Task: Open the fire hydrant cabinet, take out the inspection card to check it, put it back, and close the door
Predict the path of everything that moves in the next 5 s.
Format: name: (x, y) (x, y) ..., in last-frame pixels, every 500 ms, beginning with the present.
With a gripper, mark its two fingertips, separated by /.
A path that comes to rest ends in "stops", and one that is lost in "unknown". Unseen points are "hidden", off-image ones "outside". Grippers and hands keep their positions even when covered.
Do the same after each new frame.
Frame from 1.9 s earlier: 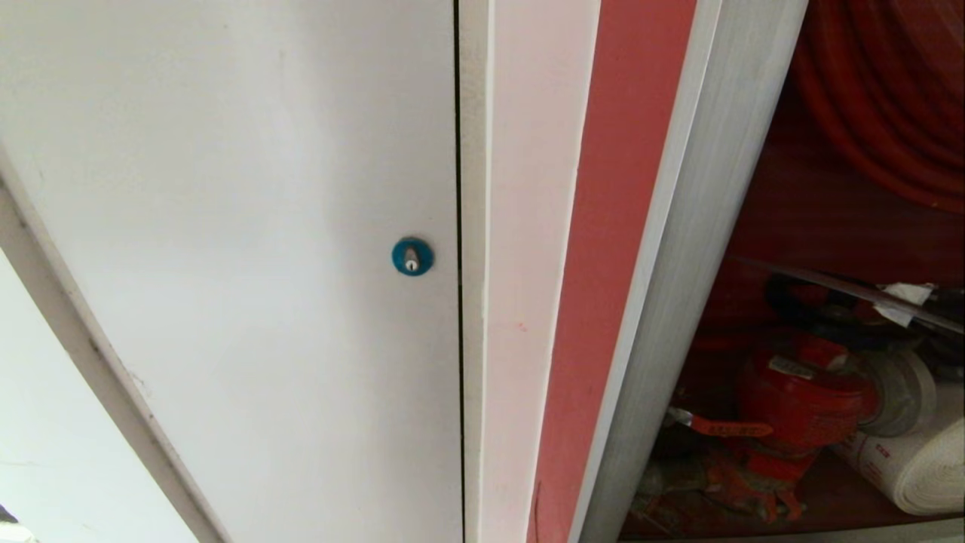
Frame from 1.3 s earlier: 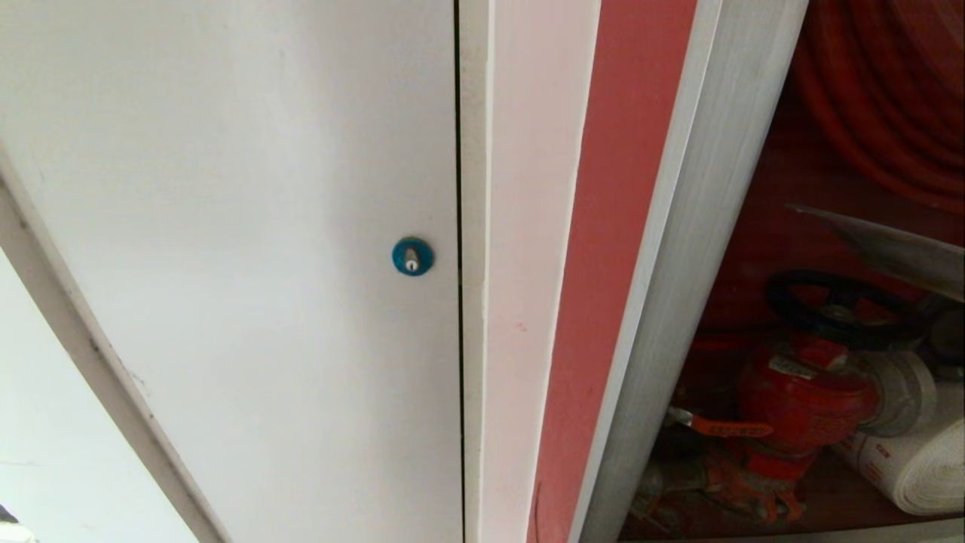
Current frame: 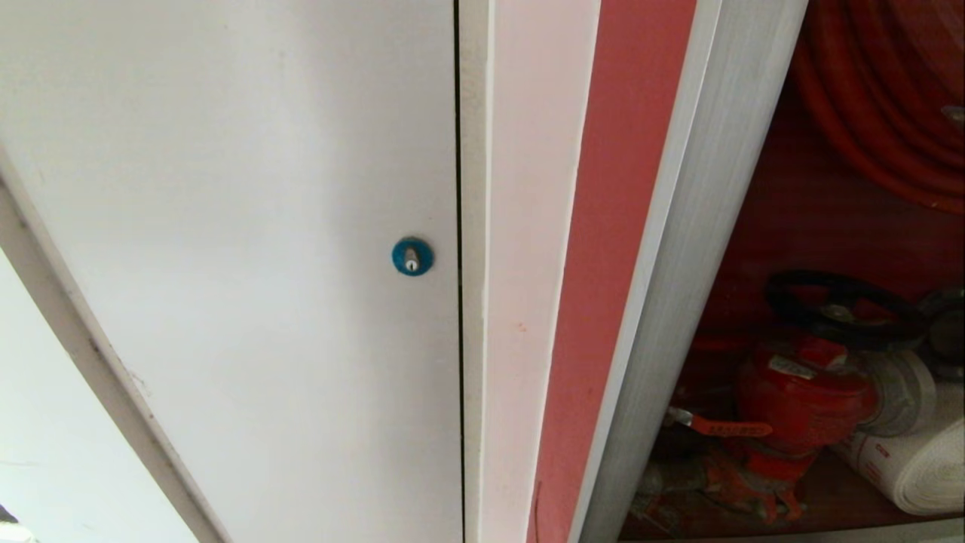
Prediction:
inspection card in clear sleeve: (959, 115) hidden hidden hidden hidden hidden (912, 454) (799, 374) (686, 294) (642, 253) (618, 234)
right gripper: outside outside outside outside outside outside outside outside (736, 142)/(742, 151) (720, 82)/(726, 92) (697, 45)/(703, 57)

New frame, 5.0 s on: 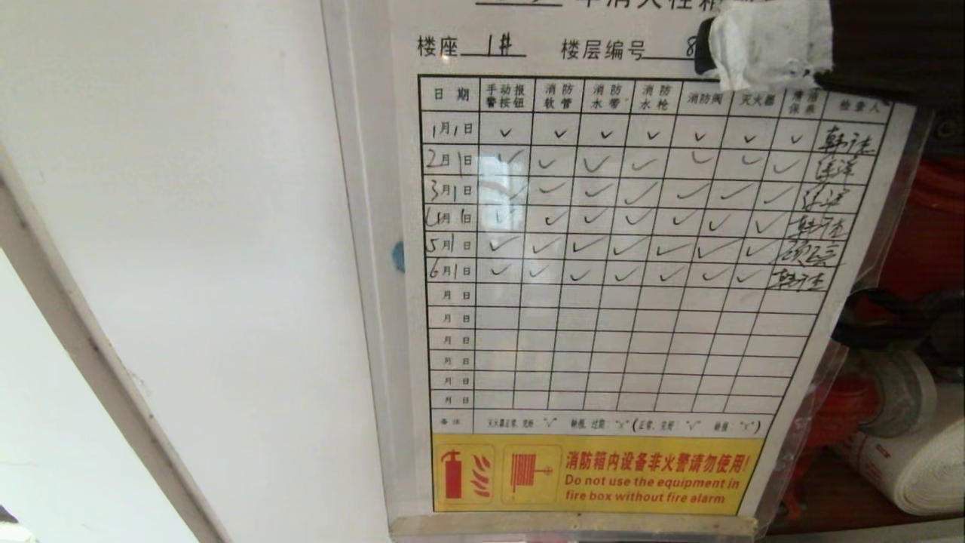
inspection card in clear sleeve: (618, 234) (632, 221) (654, 198) (618, 232) (606, 253) (617, 292) (700, 306) (723, 324) (721, 344) (683, 363) (647, 374)
right gripper: (697, 45)/(703, 57) (728, 25)/(734, 38) outside (721, 9)/(727, 21) (689, 39)/(695, 51) (689, 84)/(695, 95) (810, 43)/(815, 56) (844, 66)/(848, 79) (843, 116)/(847, 128) (764, 152)/(770, 163) (693, 176)/(699, 185)

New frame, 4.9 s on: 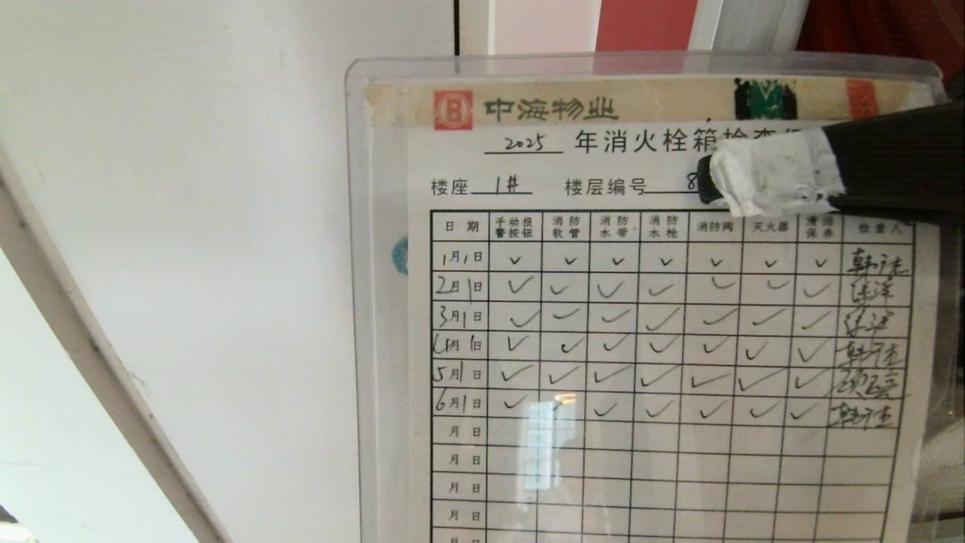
inspection card in clear sleeve: (651, 377) (634, 366) (690, 376) (821, 405) (888, 409) (939, 435) hidden hidden hidden hidden hidden
right gripper: (698, 178)/(704, 187) (679, 170)/(685, 180) (773, 182)/(778, 193) (947, 210)/(951, 220) outside outside outside outside outside outside outside

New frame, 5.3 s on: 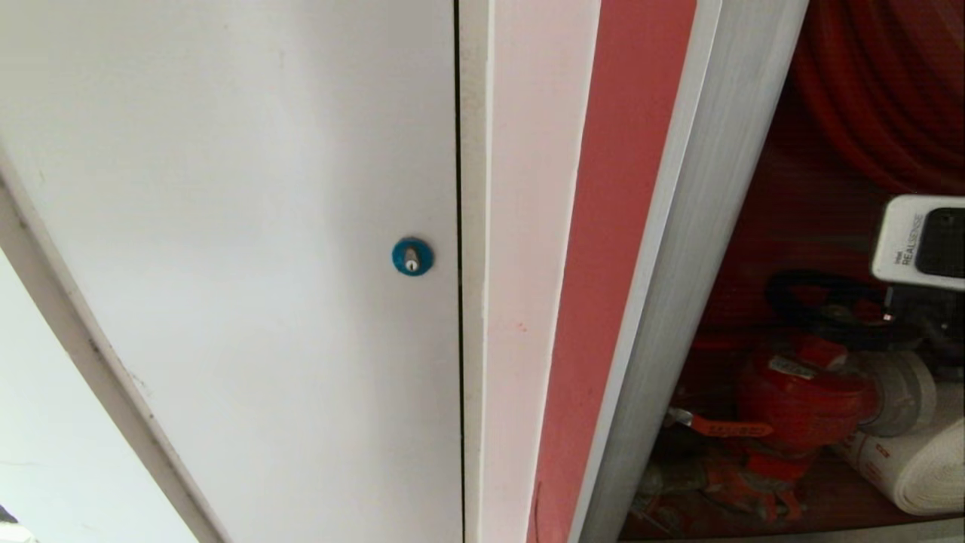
right gripper: (912, 253)/(912, 268) (858, 269)/(858, 285) (818, 278)/(818, 293) (797, 278)/(797, 293) (789, 281)/(789, 296) (793, 285)/(793, 300) (779, 289)/(779, 304) (766, 295)/(766, 310) (771, 258)/(767, 341) (793, 244)/(784, 369) (822, 258)/(809, 386)

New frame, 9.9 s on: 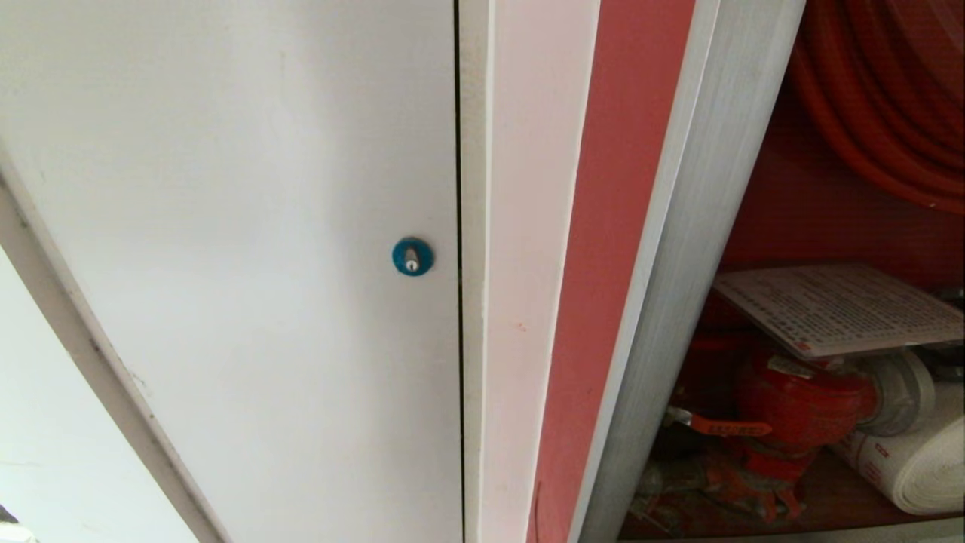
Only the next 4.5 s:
inspection card in clear sleeve: (841, 308) (841, 308) (841, 308) (841, 308) (833, 302) (770, 259) (716, 228) (689, 211) (662, 194) (636, 178)

